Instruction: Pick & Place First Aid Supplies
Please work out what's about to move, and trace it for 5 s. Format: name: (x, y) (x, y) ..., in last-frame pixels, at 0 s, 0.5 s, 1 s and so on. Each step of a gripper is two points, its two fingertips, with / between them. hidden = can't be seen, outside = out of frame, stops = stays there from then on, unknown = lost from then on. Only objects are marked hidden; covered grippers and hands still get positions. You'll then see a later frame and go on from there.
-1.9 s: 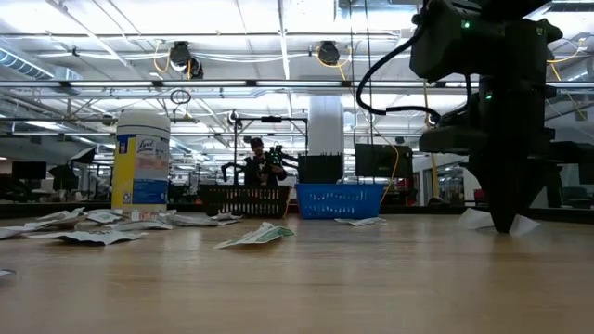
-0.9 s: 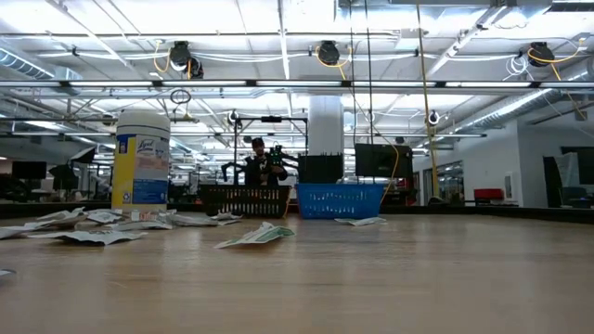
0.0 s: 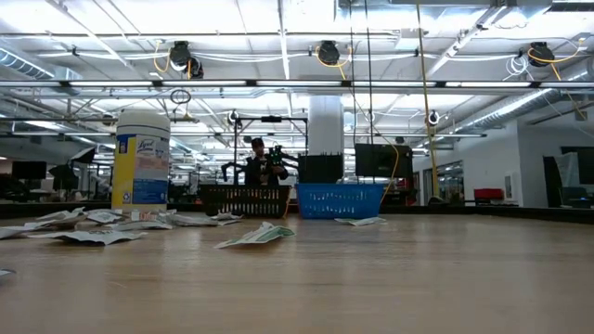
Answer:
white bandage packet: hidden hidden hidden hidden (195, 66) (214, 114) (227, 146) (239, 179) hidden hidden hidden
robot's left gripper: outside outside outside (222, 25)/(222, 25) (219, 76)/(219, 76) (228, 121)/(228, 121) (243, 155)/(243, 155) (257, 189)/(257, 189) (256, 183)/(255, 182) (297, 65)/(302, 48) outside

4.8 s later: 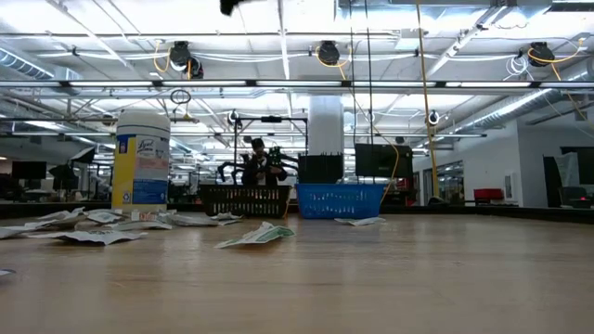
narrow white bandage packet: (360, 221) (360, 221) (360, 221) (360, 221) (360, 221) (360, 221) (360, 221) (360, 220) (353, 197) hidden hidden
robot's right gripper: outside outside outside/(340, 6) (377, 42)/(359, 50) (375, 98)/(357, 102) (371, 162)/(352, 160) (369, 194)/(351, 189) (371, 218)/(355, 213) (363, 220)/(362, 220) (317, 55)/(317, 55) outside

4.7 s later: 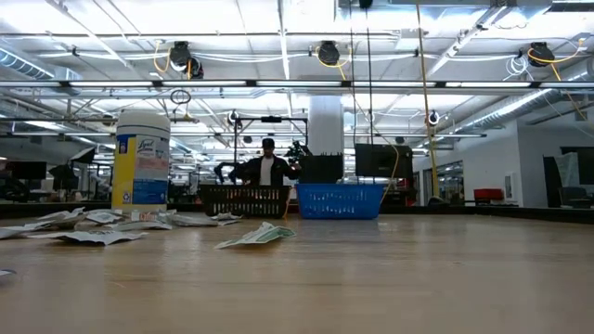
narrow white bandage packet: hidden hidden hidden hidden hidden (237, 9) (195, 74) (217, 128) (230, 155) hidden hidden
robot's left gripper: outside outside outside outside outside outside (202, 85)/(202, 85) (234, 132)/(234, 132) (246, 151)/(246, 151) (252, 190)/(252, 190) (252, 179)/(252, 182)

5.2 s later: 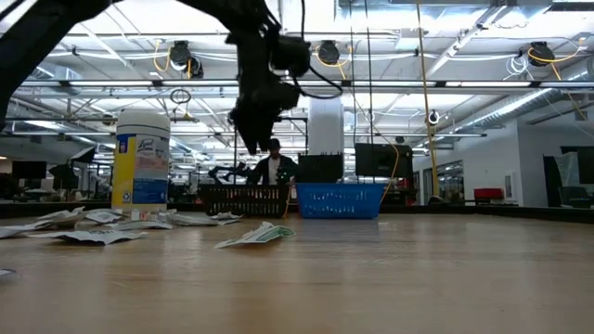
green and white packet: (255, 236) (255, 236) (255, 236) (255, 236) (255, 236) (255, 236) (255, 220) (237, 150) (204, 64) (195, 59) (207, 96)
robot's left gripper: (252, 154)/(263, 151) (236, 82)/(262, 65) (218, 26)/(255, 5) (209, 32)/(260, 12) (224, 158)/(281, 154) (238, 236)/(299, 239) (261, 239)/(270, 240) (267, 153)/(268, 153) (197, 76)/(197, 76) (202, 61)/(202, 61) (216, 105)/(216, 105)

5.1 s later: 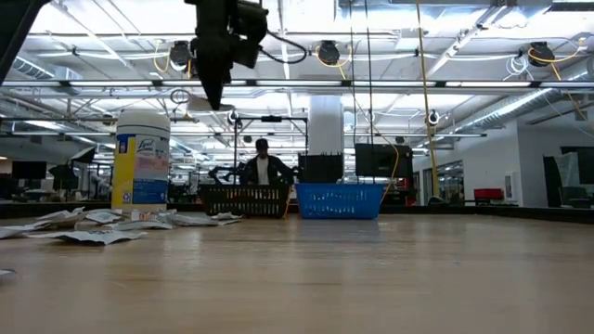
green and white packet: (210, 104) (226, 136) (241, 167) hidden hidden hidden hidden hidden hidden hidden hidden
robot's left gripper: (215, 110)/(215, 110) (241, 148)/(241, 148) (254, 188)/(254, 188) (252, 187)/(253, 187) (227, 157)/(237, 155) (230, 126)/(253, 120) (212, 98)/(238, 91) (105, 74)/(139, 69) outside outside outside

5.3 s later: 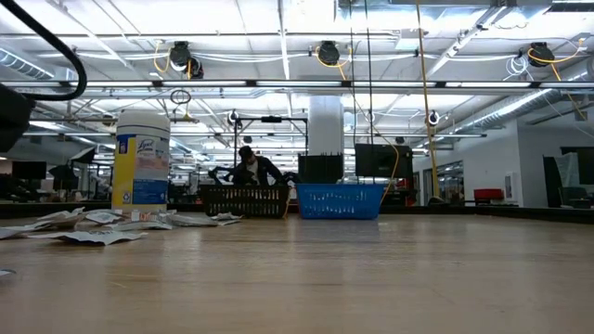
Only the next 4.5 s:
small white packet: hidden hidden hidden (3, 16) (58, 52) (128, 97) (197, 142) hidden hidden hidden
robot's left gripper: outside outside outside outside (106, 68)/(106, 68) (145, 109)/(145, 109) (199, 156)/(199, 156) (239, 173)/(239, 173) (245, 186)/(249, 185) (231, 170)/(248, 165)

